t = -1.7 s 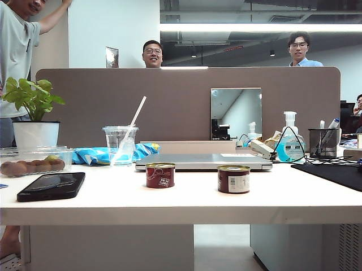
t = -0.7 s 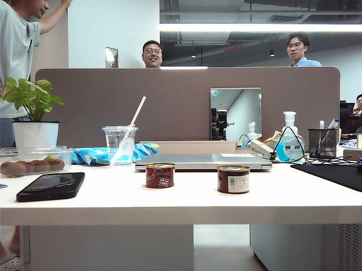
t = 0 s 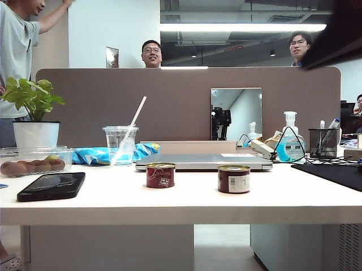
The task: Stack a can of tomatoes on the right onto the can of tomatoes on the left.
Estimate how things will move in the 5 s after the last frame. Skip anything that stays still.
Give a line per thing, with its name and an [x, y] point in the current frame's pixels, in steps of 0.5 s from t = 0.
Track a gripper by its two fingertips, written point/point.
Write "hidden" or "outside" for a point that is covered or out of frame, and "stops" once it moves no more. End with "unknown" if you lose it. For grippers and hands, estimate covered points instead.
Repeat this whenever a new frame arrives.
dark red tomato can with white barcode label: [234, 179] [234, 179] [234, 179] [234, 179] [234, 178] [215, 156] [167, 103] [160, 137] [161, 152] [162, 154] [157, 154]
robot's right gripper: [305, 60]/[309, 62] [227, 104]/[252, 108] [218, 145]/[247, 149] [218, 171]/[247, 173] [219, 185]/[243, 185] [221, 183]/[240, 183] [157, 110]/[173, 108] [148, 153]/[164, 149] [152, 162]/[169, 158] [149, 164]/[167, 159] [138, 166]/[167, 159]

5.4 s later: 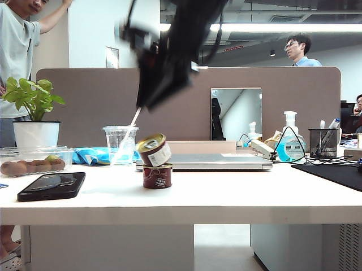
dark red tomato can with white barcode label: [153, 150] [159, 155] stops
robot's right gripper: [141, 106]/[149, 107] [173, 37]/[173, 37] outside outside [345, 24]/[346, 24] [337, 56]/[338, 56] outside outside outside outside outside

